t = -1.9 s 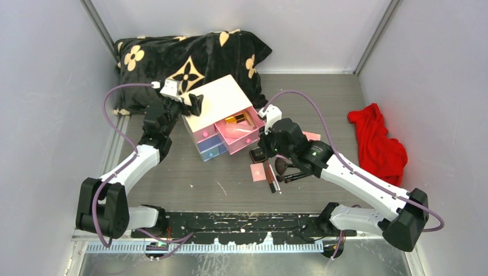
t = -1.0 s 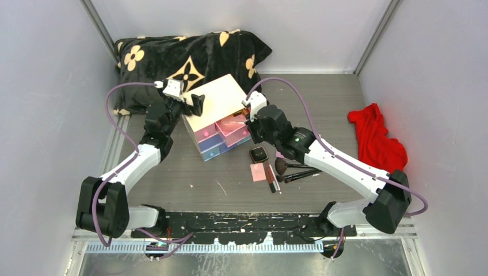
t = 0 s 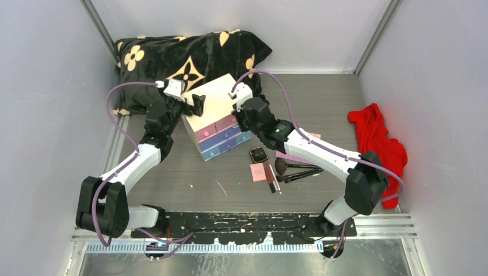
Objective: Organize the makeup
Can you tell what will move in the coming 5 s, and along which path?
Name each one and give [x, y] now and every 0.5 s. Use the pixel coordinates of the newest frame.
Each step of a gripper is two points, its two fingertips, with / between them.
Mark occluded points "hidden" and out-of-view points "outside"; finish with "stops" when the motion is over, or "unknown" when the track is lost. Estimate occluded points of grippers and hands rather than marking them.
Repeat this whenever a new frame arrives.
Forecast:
wide blue drawer: [222, 137] [222, 137] [222, 137] [222, 137] [222, 137] [222, 137] [223, 138] [226, 140] [229, 142] stops
robot's right gripper: [237, 116]/[238, 116] [251, 129]/[258, 125] [240, 147]/[259, 137] [229, 142]/[240, 136] [219, 137]/[230, 131] [219, 141]/[228, 135] [225, 137]/[228, 136] [229, 142]/[232, 140] [233, 152]/[236, 149] [240, 159]/[243, 157] [237, 167]/[246, 161]

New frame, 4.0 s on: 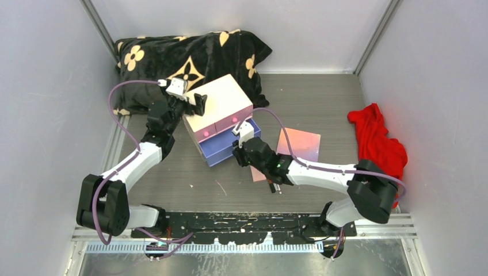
robot's left gripper: [186, 90]/[208, 97] [187, 90]/[208, 97] [187, 90]/[208, 97] [187, 90]/[208, 97] [187, 90]/[208, 97] [187, 90]/[208, 97] [187, 90]/[208, 97] [186, 90]/[208, 97] [188, 92]/[210, 100] [195, 91]/[216, 99] [205, 76]/[225, 86]
robot's right gripper: [234, 152]/[237, 150] [239, 159]/[243, 157] [237, 168]/[247, 161] [244, 164]/[261, 154] [270, 159]/[295, 154] [286, 148]/[310, 151] [293, 143]/[315, 147] [299, 140]/[321, 146] [301, 140]/[321, 148] stops

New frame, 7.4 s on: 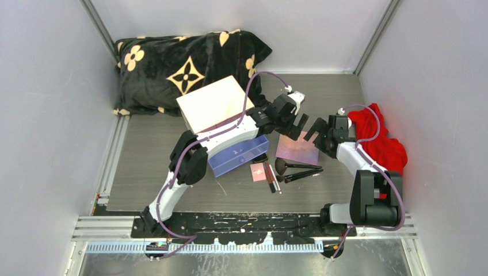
large pink gradient palette: [298, 147] [298, 147] [298, 147] [298, 147] [298, 147] [297, 147] [296, 146] [292, 144] [288, 142] [288, 142] [291, 146]
robot's left gripper: [281, 123]/[300, 134] [275, 125]/[292, 133] [275, 132]/[292, 139] [276, 138]/[292, 143] [278, 139]/[294, 144] [279, 139]/[295, 144] [279, 139]/[294, 144] [274, 134]/[290, 138] [273, 133]/[288, 137] [273, 134]/[288, 137] [276, 137]/[291, 141]
robot's right gripper: [306, 138]/[323, 150] [307, 138]/[323, 150] [306, 137]/[322, 149] [306, 137]/[322, 149] [306, 137]/[323, 149] [305, 139]/[321, 151] [304, 136]/[317, 147] [297, 138]/[308, 145] [296, 134]/[306, 141] [297, 137]/[307, 144] [300, 142]/[312, 151]

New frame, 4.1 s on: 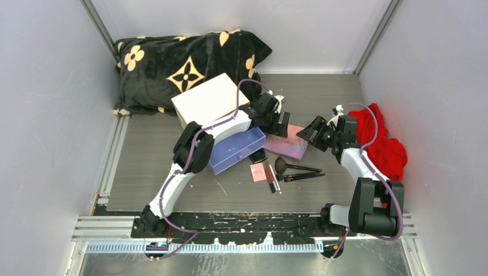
large pink gradient palette: [287, 141] [289, 143] [291, 147] [294, 147] [296, 144] [298, 148] [298, 148] [297, 148] [294, 147] [291, 147] [286, 141]
robot's right gripper: [296, 134]/[307, 140] [297, 139]/[308, 146] [300, 143]/[313, 152] [309, 150]/[310, 150] [314, 141]/[314, 141] [322, 123]/[322, 123] [317, 151]/[319, 153] [312, 150]/[324, 158] [308, 143]/[319, 151] [303, 144]/[311, 151] [301, 136]/[309, 142]

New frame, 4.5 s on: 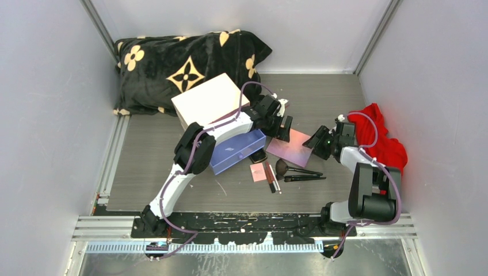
cream-topped drawer organizer: [213, 115] [211, 114] [210, 114] [210, 114] [210, 114] [209, 113] [206, 112] [203, 112] stops
wide blue drawer: [235, 149] [234, 147] [233, 146] [233, 146] [233, 146] [232, 145] [229, 143] [227, 142] stops
large pink gradient palette: [291, 147] [286, 141] [281, 137] [279, 139] [279, 141] [278, 141] [277, 139] stops
robot's left gripper: [276, 137]/[290, 141] [275, 135]/[289, 139] [276, 125]/[290, 129] [275, 128]/[289, 133] [275, 131]/[289, 136] [266, 121]/[277, 125] [259, 121]/[270, 125] [252, 119]/[260, 122] [258, 119]/[258, 120] [254, 119]/[256, 120] [255, 113]/[265, 121]
robot's right gripper: [303, 144]/[311, 150] [301, 136]/[309, 142] [291, 124]/[297, 127] [282, 128]/[285, 130] [292, 128]/[297, 130] [295, 130]/[301, 133] [294, 133]/[300, 135] stops

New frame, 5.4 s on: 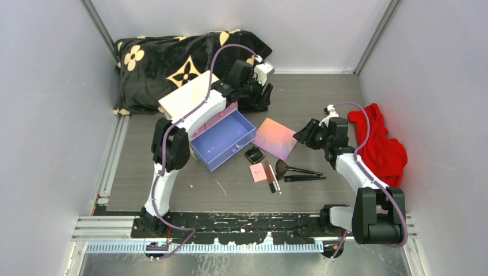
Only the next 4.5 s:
robot's left gripper: [261, 95]/[270, 103] [271, 103]/[274, 106] [267, 111]/[268, 111] [259, 117]/[260, 117] [257, 121]/[257, 121] [257, 125]/[257, 126] [259, 128]/[260, 128] stops
robot's right gripper: [294, 135]/[300, 138] [294, 136]/[300, 139] [294, 136]/[300, 139] [295, 136]/[301, 139] [294, 138]/[300, 141] [295, 139]/[301, 142] [297, 147]/[304, 152] [295, 147]/[302, 153] [293, 144]/[299, 149] [285, 145]/[292, 148]

